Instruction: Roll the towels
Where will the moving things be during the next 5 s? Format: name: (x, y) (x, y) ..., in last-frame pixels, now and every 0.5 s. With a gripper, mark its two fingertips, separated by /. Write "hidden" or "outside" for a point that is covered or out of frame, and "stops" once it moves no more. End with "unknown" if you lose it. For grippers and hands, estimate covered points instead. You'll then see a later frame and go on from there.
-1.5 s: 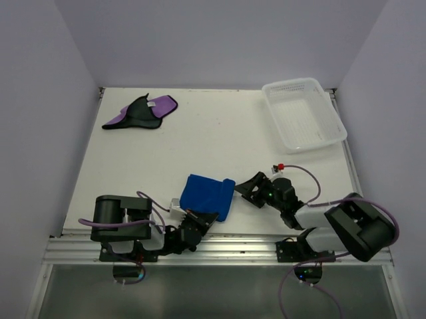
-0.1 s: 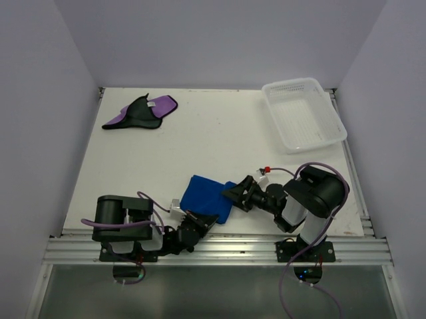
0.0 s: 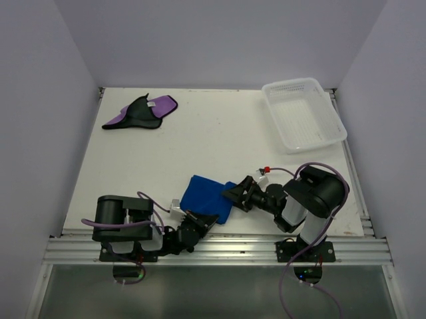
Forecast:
blue towel: (208, 199) (209, 199) (209, 200) (210, 200) (218, 197) (226, 195) (233, 193) stops
robot's left gripper: (217, 218)/(217, 218) (217, 218)/(217, 218) (218, 218)/(218, 218) (212, 220)/(217, 217) (199, 222)/(206, 220) (203, 216)/(210, 216) (212, 213)/(221, 215) (230, 210)/(243, 219) (238, 211)/(251, 224) (239, 205)/(251, 218) (245, 205)/(246, 206)
robot's right gripper: (220, 193)/(226, 200) (222, 201)/(226, 204) (222, 202)/(224, 204) (221, 201)/(223, 203) (231, 195)/(235, 197) (241, 194)/(246, 194) (247, 189)/(252, 189) (247, 192)/(251, 192) stops

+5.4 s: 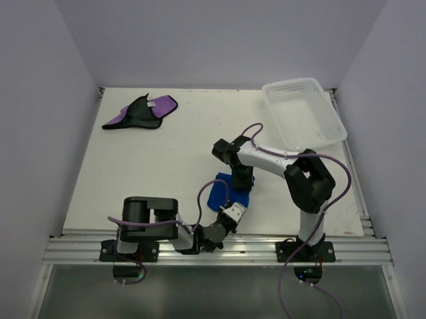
blue towel: (230, 193) (226, 195) (222, 196) (219, 197) (218, 199) (217, 201) (214, 202) (212, 203) (212, 203) (216, 202) (224, 199)
robot's left gripper: (243, 206)/(243, 206) (235, 208)/(235, 208) (230, 209)/(230, 209) (225, 212)/(225, 212) (224, 214)/(224, 214) (223, 216)/(223, 216) (221, 217)/(221, 217) (219, 217)/(219, 217) (219, 218)/(219, 218) (217, 218)/(223, 218) (212, 219)/(220, 222)
robot's right gripper: (243, 193)/(247, 193) (229, 188)/(249, 191) (237, 177)/(254, 184) (238, 187)/(249, 191) (234, 191)/(244, 196) (232, 193)/(239, 198) (224, 201)/(231, 206) (219, 200)/(226, 204) (215, 204)/(220, 207) (220, 199)/(222, 199) (230, 199)/(234, 200)

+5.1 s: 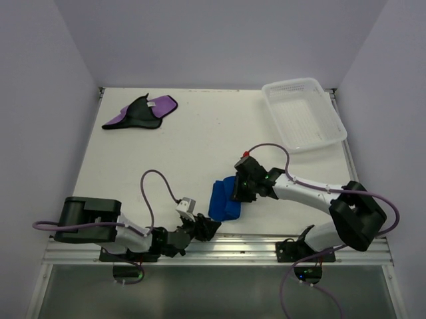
blue towel: (226, 199) (234, 199) (237, 200) (240, 201) (242, 202) (242, 202) (241, 201) stops
robot's left gripper: (212, 218)/(221, 221) (223, 211)/(235, 219) (235, 208)/(246, 217) (245, 209)/(255, 220) (252, 212)/(252, 212) (248, 213)/(248, 213) (243, 215)/(243, 215) (239, 215)/(239, 215) (237, 216)/(237, 216) stops
robot's right gripper: (232, 199)/(235, 200) (239, 199)/(242, 199) (242, 200)/(245, 200) (243, 201)/(247, 201) (245, 201)/(249, 201) (242, 201)/(250, 202) (225, 185)/(247, 189) (245, 189)/(254, 192) (239, 196)/(251, 199) (235, 202)/(249, 205) (232, 200)/(244, 203)

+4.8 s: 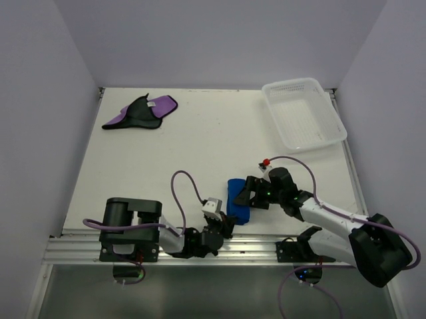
blue towel: (238, 201) (238, 201) (236, 202) (238, 201) (239, 192) (249, 157) (271, 118) (292, 112) (292, 124) (292, 130) (293, 130)
robot's left gripper: (236, 216)/(236, 216) (234, 217)/(234, 217) (232, 217)/(232, 217) (226, 219)/(231, 220) (214, 217)/(220, 219) (209, 207)/(216, 210) (203, 196)/(210, 199) (196, 194)/(204, 196) (193, 196)/(200, 198) (192, 198)/(200, 200) (193, 200)/(201, 202)
robot's right gripper: (233, 201)/(245, 204) (231, 203)/(243, 205) (229, 204)/(239, 205) (233, 203)/(238, 203) (235, 195)/(241, 195) (243, 159)/(250, 159) (267, 121)/(275, 122) (290, 112)/(299, 112) (289, 128)/(297, 127) (286, 136)/(295, 133) (283, 136)/(298, 132)

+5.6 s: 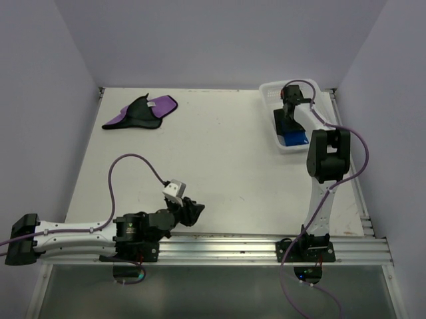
blue towel: (294, 130) (295, 130) (296, 130) (298, 130) (300, 131) (306, 131) (317, 131) (320, 131) (320, 130) (320, 130) hidden
white plastic basket: (297, 116) (297, 116) (297, 116) (298, 116) (300, 116) (304, 117) (311, 117) stops
robot's left gripper: (197, 202)/(203, 205) (198, 199)/(205, 203) (198, 200)/(206, 204) (199, 201)/(206, 204) (199, 201)/(207, 204) (200, 201)/(207, 204) (200, 201)/(207, 204) (201, 201)/(208, 205) (200, 200)/(208, 204) (193, 187)/(207, 192) (165, 116)/(180, 114)
robot's right gripper: (284, 135)/(302, 131) (289, 125)/(309, 123) (285, 126)/(306, 126) (290, 129)/(309, 129) (293, 131)/(303, 131) (302, 131)/(307, 131) (316, 131)/(320, 132) (314, 132)/(328, 133) (310, 130)/(329, 131) (302, 107)/(325, 111) (268, 138)/(288, 140)

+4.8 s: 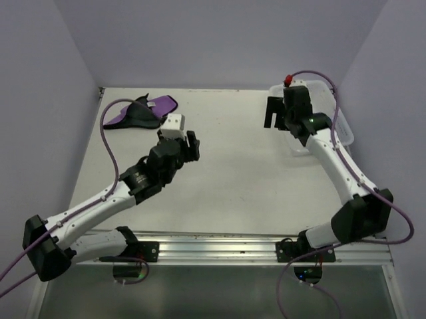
black and purple towel: (142, 113) (142, 113) (142, 113) (142, 114) (142, 117) (156, 143) (177, 165) (198, 187) (201, 190) stops
robot's left gripper: (181, 140)/(197, 141) (172, 99)/(185, 99) (150, 104)/(163, 103) (147, 117)/(157, 117) (152, 122)/(152, 122) (157, 121)/(157, 121) (183, 162)/(183, 162) (222, 199)/(224, 201) (220, 208)/(228, 215) (205, 220)/(213, 226) (204, 221)/(213, 227)
robot's right gripper: (270, 120)/(292, 122) (258, 167)/(275, 168) (251, 180)/(266, 181) (250, 180)/(265, 181) (250, 181)/(265, 181) (252, 180)/(267, 179) (254, 182)/(269, 183) (254, 185)/(270, 186) (261, 188)/(273, 191) (255, 190)/(267, 193) (253, 188)/(262, 189)

